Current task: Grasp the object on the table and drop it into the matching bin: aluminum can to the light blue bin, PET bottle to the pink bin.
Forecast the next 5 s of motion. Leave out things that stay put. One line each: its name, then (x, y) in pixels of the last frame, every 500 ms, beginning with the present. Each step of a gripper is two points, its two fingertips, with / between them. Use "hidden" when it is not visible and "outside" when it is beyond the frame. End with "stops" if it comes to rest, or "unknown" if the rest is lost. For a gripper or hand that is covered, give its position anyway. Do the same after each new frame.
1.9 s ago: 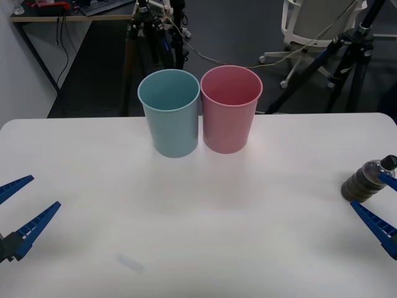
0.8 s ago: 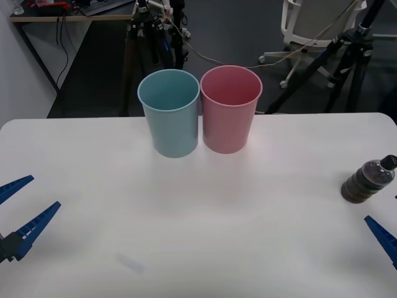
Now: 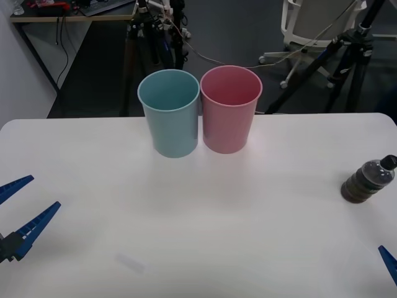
dark PET bottle with black cap: (368, 180) (368, 180) (368, 180) (368, 180) (368, 180) (368, 180) (368, 180) (373, 187) (378, 195) (384, 200) (386, 187)
right gripper: (380, 246)/(396, 231) (377, 244)/(396, 230) (369, 222)/(396, 212) (358, 202)/(394, 194) (349, 187)/(385, 180) (346, 175)/(381, 168) (347, 169)/(380, 163) (356, 176)/(384, 170) (364, 183)/(389, 178) (372, 188)/(393, 183) (374, 175)/(395, 168)

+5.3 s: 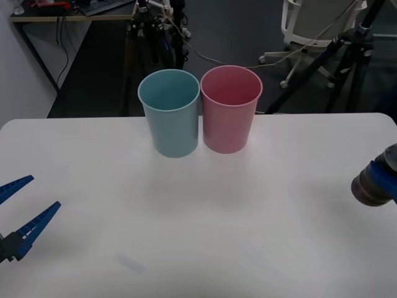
dark PET bottle with black cap: (384, 173) (375, 133) (355, 97) (333, 62) (308, 35) (273, 32) (250, 32) (236, 39) (230, 74) (226, 114) hidden
right gripper: (371, 162)/(392, 153) (359, 125)/(380, 116) (336, 89)/(357, 81) (313, 53)/(334, 47) (287, 27)/(308, 21) (256, 26)/(275, 20) (234, 29)/(254, 22) (219, 38)/(239, 31) (211, 41)/(238, 31) (204, 41)/(239, 28) (204, 39)/(241, 25)

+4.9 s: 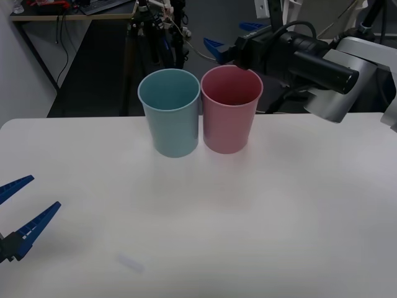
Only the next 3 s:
right gripper: (204, 39)/(240, 25) (207, 36)/(244, 21) (226, 39)/(262, 23) (246, 42)/(282, 25) (272, 70)/(313, 55) (298, 114)/(331, 90) (308, 155)/(338, 128)

